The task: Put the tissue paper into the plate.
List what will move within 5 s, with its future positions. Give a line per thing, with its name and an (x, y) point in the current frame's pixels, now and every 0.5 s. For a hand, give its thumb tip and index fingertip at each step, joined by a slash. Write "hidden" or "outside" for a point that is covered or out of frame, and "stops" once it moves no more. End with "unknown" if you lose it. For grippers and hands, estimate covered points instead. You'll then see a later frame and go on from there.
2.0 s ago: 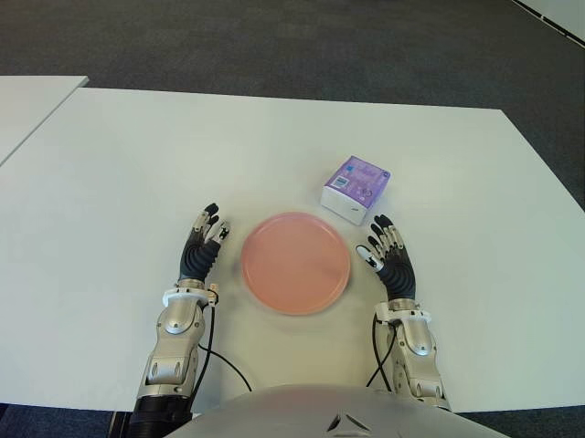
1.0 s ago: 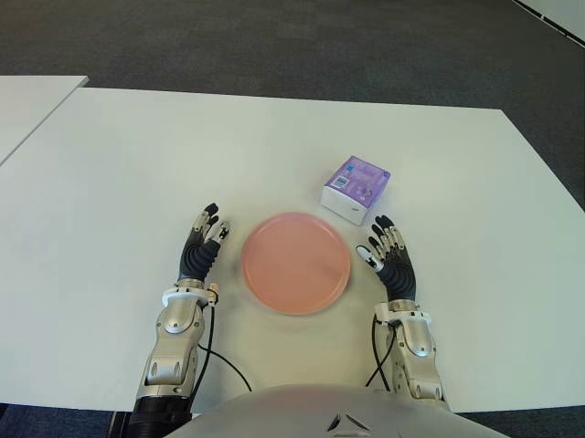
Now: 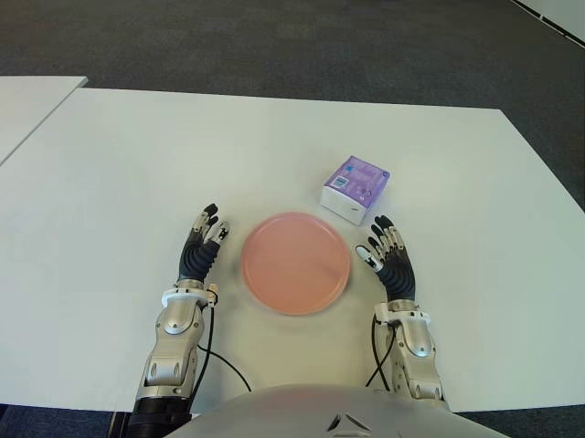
right robot hand: (358, 247)/(381, 218) (358, 246)/(383, 217) (386, 235)/(418, 209) (409, 185)/(456, 160) (425, 112)/(499, 62) (404, 97)/(463, 33) (378, 133)/(396, 67) (369, 181)/(358, 132) (377, 196)/(354, 156) (383, 199)/(354, 162) (383, 199)/(354, 162)

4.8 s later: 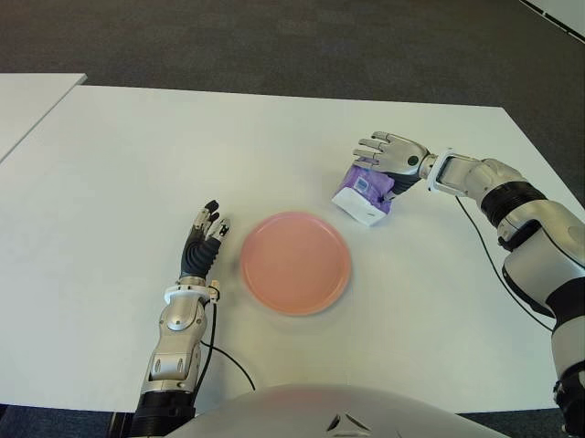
right robot hand: (383, 199)/(354, 162) (384, 198)/(355, 162) (386, 193)/(361, 154) (388, 189)/(367, 147) (390, 184)/(373, 140) (396, 187)/(379, 142) (401, 190)/(386, 145) (406, 194)/(391, 149) (408, 204)/(389, 161) (404, 211)/(382, 168) (399, 216)/(376, 173)

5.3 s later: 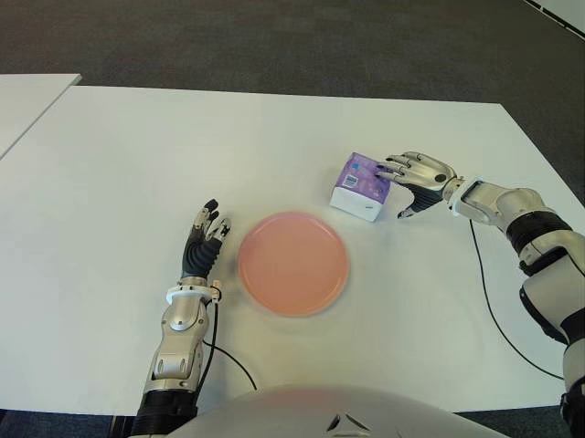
purple tissue pack: (361, 186) (360, 187) (360, 187) (357, 205) (363, 219) (375, 226) stops
right robot hand: (399, 216)/(376, 173) (394, 217)/(374, 173) (391, 219)/(374, 174) (397, 240)/(372, 193) (418, 261)/(382, 214) (432, 280)/(385, 236) (432, 280)/(385, 232) (420, 276)/(380, 224) (396, 246)/(380, 182) (382, 218)/(381, 153) (374, 218)/(373, 156)

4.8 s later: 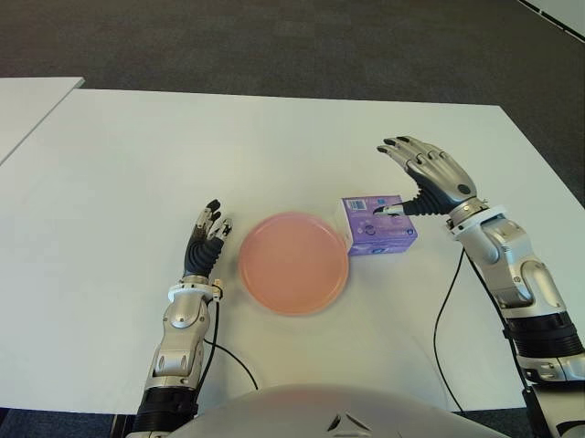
right robot hand: (374, 212)/(378, 148) (374, 227)/(367, 168) (375, 242)/(357, 188) (376, 250)/(357, 195) (384, 249)/(360, 195) (383, 250)/(361, 198) (383, 252)/(362, 202) (375, 247)/(356, 203) stops

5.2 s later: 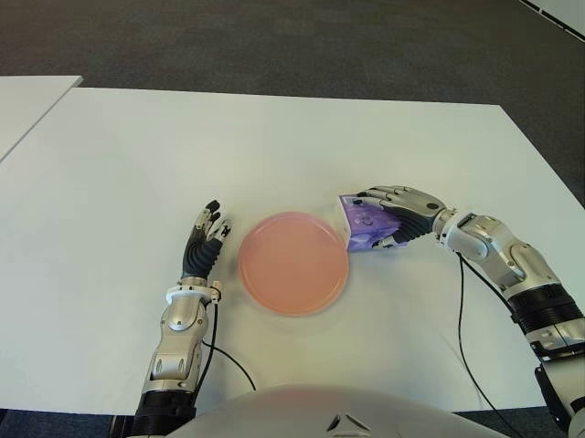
purple tissue pack: (373, 223) (372, 222) (367, 212) (365, 209) (365, 209) (365, 209) (366, 211) (366, 211) (364, 211) (365, 207) (366, 194)
pink round plate: (294, 264) (294, 264) (292, 264) (292, 264) (292, 264) (292, 264) (292, 264) (292, 264) (292, 265) (287, 269) (282, 274)
right robot hand: (373, 245)/(353, 202) (373, 246)/(353, 201) (354, 245)/(346, 191) (349, 240)/(345, 187) (346, 238)/(344, 186) (345, 236)/(345, 190) (347, 233)/(348, 193) (347, 233)/(349, 194) (346, 233)/(348, 195) (345, 228)/(351, 190) (344, 212)/(359, 172)

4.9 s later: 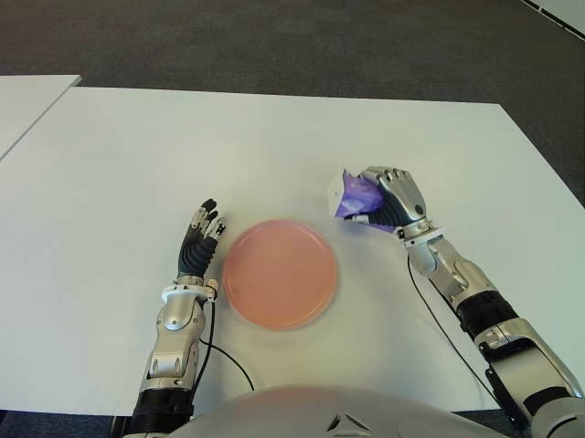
purple tissue pack: (366, 200) (368, 159) (358, 148) (327, 176) (292, 235) (289, 266) (289, 261) (290, 257) (288, 249) (288, 244) (289, 243)
right robot hand: (345, 218)/(357, 179) (342, 175)/(368, 129) (331, 165)/(358, 115) (302, 202)/(313, 148) (281, 266)/(271, 206) (280, 297)/(258, 239) (279, 291)/(260, 236) (278, 285)/(262, 234) (273, 274)/(262, 224) (274, 268)/(263, 219) (274, 267)/(264, 218)

